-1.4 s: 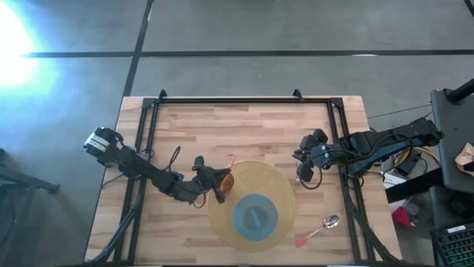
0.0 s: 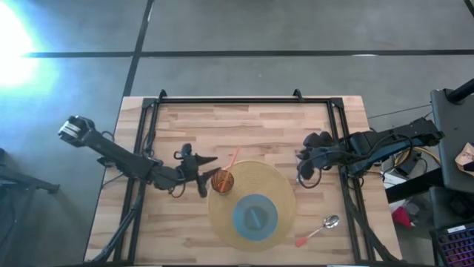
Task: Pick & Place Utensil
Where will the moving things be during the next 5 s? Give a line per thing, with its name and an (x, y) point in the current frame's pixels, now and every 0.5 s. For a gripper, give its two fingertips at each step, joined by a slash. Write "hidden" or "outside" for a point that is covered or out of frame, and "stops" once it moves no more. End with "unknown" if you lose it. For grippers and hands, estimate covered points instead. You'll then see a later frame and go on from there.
silver fork: (298, 167) (298, 167) (298, 167) (298, 167) (298, 167) (298, 167) (298, 167) (298, 168) (297, 169) (289, 176) (278, 186)
robot's right gripper: (298, 156)/(300, 153) (307, 162)/(311, 158) (305, 165)/(310, 163) (302, 165)/(307, 163) (298, 169)/(303, 167) (297, 168)/(302, 166) (297, 169)/(302, 166) (300, 167)/(300, 166) (299, 167)/(300, 166) (292, 180)/(292, 179) (283, 187)/(283, 187)

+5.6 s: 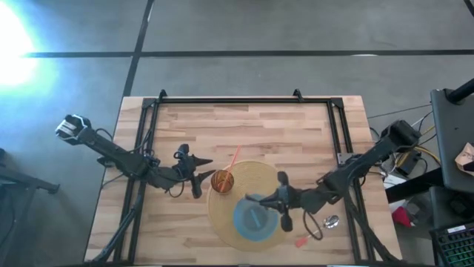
silver fork: (263, 202) (253, 211) (249, 210) (247, 210) (245, 209) (245, 209) (245, 210) (247, 212) stops
robot's right gripper: (260, 203)/(260, 202) (249, 210)/(249, 210) (245, 213)/(245, 213) (246, 210)/(246, 210) (245, 209)/(245, 209) (246, 210)/(246, 209) (247, 210)/(247, 209) (247, 212)/(247, 207) (254, 215)/(254, 209) (278, 216)/(277, 211) (306, 227)/(305, 222)

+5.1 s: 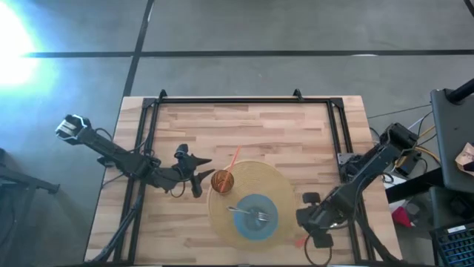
spoon with red handle: (318, 231) (318, 231) (318, 231) (318, 231) (316, 231) (314, 231) (306, 226) (293, 219) (287, 207) (282, 196) (273, 198)
robot's right gripper: (308, 229)/(307, 225) (315, 234)/(313, 227) (318, 235)/(316, 228) (317, 233)/(316, 227) (316, 229)/(316, 228) (317, 232)/(317, 231) (302, 224)/(302, 224) (289, 218)/(289, 217) (283, 194)/(283, 194) (281, 190)/(281, 190) (272, 196)/(272, 196)

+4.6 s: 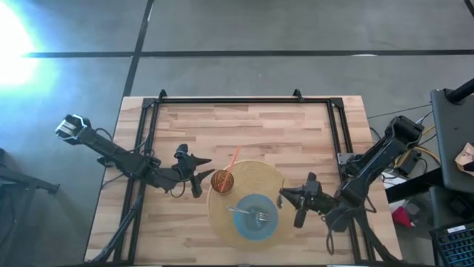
spoon with red handle: (281, 194) (271, 199) (258, 202) (254, 203) (254, 203) (253, 201) (252, 200) (252, 200) (252, 202) stops
robot's right gripper: (281, 190)/(281, 190) (270, 197)/(271, 196) (254, 199)/(255, 199) (251, 201)/(251, 201) (251, 203)/(251, 202) (251, 200)/(251, 199) stops

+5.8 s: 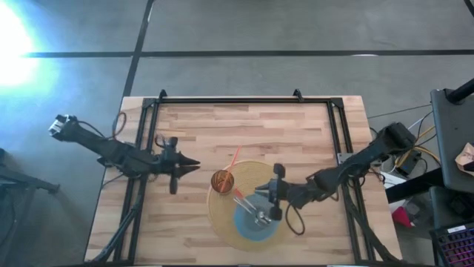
robot's left gripper: (199, 162)/(200, 166) (188, 165)/(188, 165) stops
robot's right gripper: (255, 191)/(255, 190) (267, 174)/(267, 174) (288, 159)/(288, 159) (301, 149)/(301, 149) (320, 134)/(320, 134) (325, 136)/(325, 136) (314, 148)/(314, 148) (305, 158)/(305, 158) (303, 161)/(303, 161) (302, 150)/(302, 150) (300, 150)/(300, 150)

